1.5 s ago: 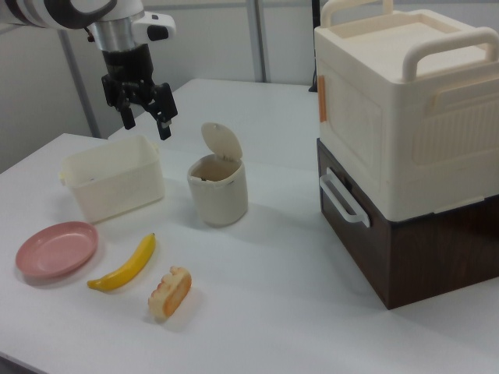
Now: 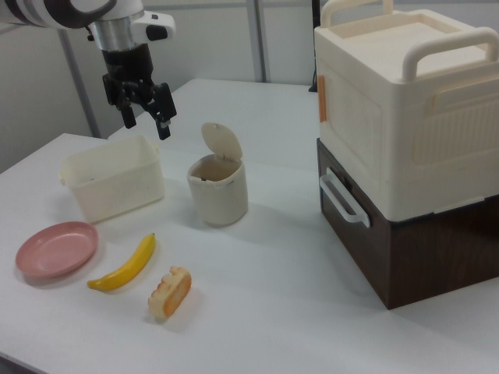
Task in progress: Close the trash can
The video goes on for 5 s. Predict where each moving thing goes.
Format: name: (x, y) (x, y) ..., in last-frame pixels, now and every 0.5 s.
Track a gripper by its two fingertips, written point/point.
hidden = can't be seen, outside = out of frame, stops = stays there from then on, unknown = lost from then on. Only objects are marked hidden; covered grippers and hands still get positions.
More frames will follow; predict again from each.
gripper: (165, 136)/(134, 127) (165, 136)/(134, 127) (164, 135)/(134, 125) (164, 135)/(134, 125) (163, 136)/(136, 128) (152, 144)/(151, 144) (189, 134)/(188, 133) (220, 115)/(219, 115) (233, 113)/(233, 112) (227, 125)/(226, 125) (231, 138)/(231, 138)

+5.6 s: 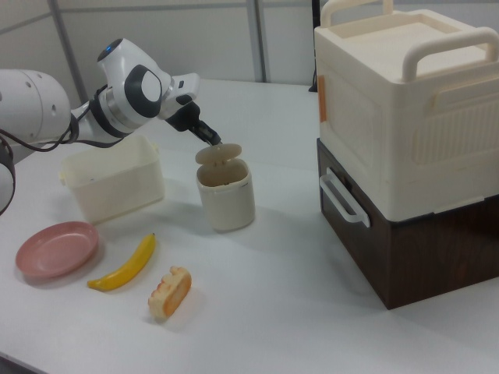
gripper: (225, 150)/(224, 150) (226, 147)/(226, 147) (228, 168)/(228, 168) (228, 179)/(228, 179) (229, 181)/(229, 181) (227, 164)/(227, 164) (173, 141)/(173, 141) (150, 139)/(146, 137) (159, 136)/(126, 125) (142, 124)/(105, 116) (141, 132)/(104, 124)

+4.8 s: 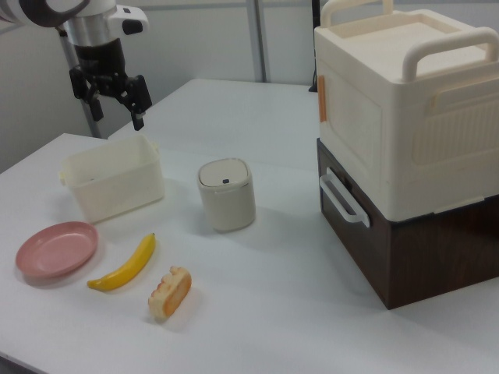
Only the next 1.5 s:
gripper: (139, 127)/(102, 119) (142, 133)/(106, 125) (145, 135)/(111, 125) (144, 136)/(111, 125)

